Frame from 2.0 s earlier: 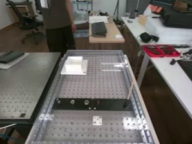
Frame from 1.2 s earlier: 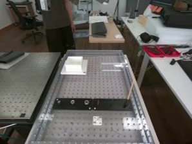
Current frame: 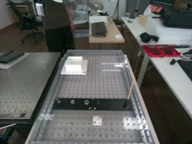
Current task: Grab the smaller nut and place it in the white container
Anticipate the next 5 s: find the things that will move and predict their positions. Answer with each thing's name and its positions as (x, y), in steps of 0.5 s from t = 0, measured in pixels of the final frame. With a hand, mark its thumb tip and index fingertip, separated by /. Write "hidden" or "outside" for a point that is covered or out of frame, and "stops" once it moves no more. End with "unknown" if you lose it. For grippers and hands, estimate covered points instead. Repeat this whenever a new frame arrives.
five-fingered robot hand: (81, 4)/(95, 2) (77, 16)/(94, 14) (67, 40)/(81, 36) (59, 60)/(70, 58) (54, 76)/(64, 74) (51, 89)/(59, 85) (54, 98)/(60, 94) (55, 101)/(61, 97) (56, 103)/(62, 99) (56, 103)/(61, 101) (56, 103)/(61, 101)
human hand in black glove on the left: outside outside outside (46, 9)/(50, 8) (45, 17)/(49, 16) (44, 24)/(49, 22) (46, 29)/(51, 27) (46, 30)/(51, 28) (47, 31)/(51, 30) (47, 32)/(51, 31) (47, 32)/(50, 31)
bare human hand on the right: (72, 31)/(74, 33) (71, 32)/(73, 34) outside (59, 32)/(61, 34) (53, 33)/(56, 35) (50, 34)/(52, 36) stops

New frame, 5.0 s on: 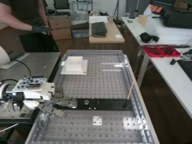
five-fingered robot hand: (56, 103)/(61, 101) (56, 103)/(61, 102) (57, 104)/(61, 102) (57, 104)/(61, 102) (57, 104)/(61, 102) (57, 104)/(61, 102) (57, 104)/(61, 102) (58, 103)/(61, 101) (58, 98)/(61, 96) (58, 83)/(61, 81) (60, 65)/(63, 64)
human hand in black glove on the left: (47, 32)/(50, 31) (47, 33)/(50, 32) (47, 34)/(50, 33) (47, 34)/(50, 33) (48, 34)/(50, 34) (48, 34)/(50, 34) (48, 34)/(50, 34) (48, 34)/(50, 33) (48, 30)/(51, 29) (48, 22)/(51, 21) (53, 17)/(57, 16)

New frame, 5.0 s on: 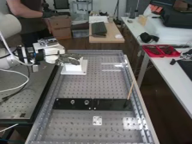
small silver nut: (61, 65) (64, 60) hidden hidden hidden hidden (80, 64) stops
five-fingered robot hand: (60, 65)/(63, 64) (62, 60)/(65, 59) (66, 59)/(70, 59) (69, 59)/(76, 58) (72, 60)/(83, 56) (76, 53)/(90, 49) (79, 41)/(97, 35) (80, 30)/(101, 23) (78, 28)/(100, 22) (77, 28)/(99, 23) (76, 29)/(98, 24)
human hand in black glove on the left: (53, 17)/(57, 16) (59, 17)/(64, 16) (61, 17)/(66, 16) (61, 17)/(67, 15) (61, 17)/(67, 15) outside outside outside outside outside outside
bare human hand on the right: (50, 33)/(52, 35) outside outside outside outside outside (90, 28)/(95, 26) outside outside outside outside

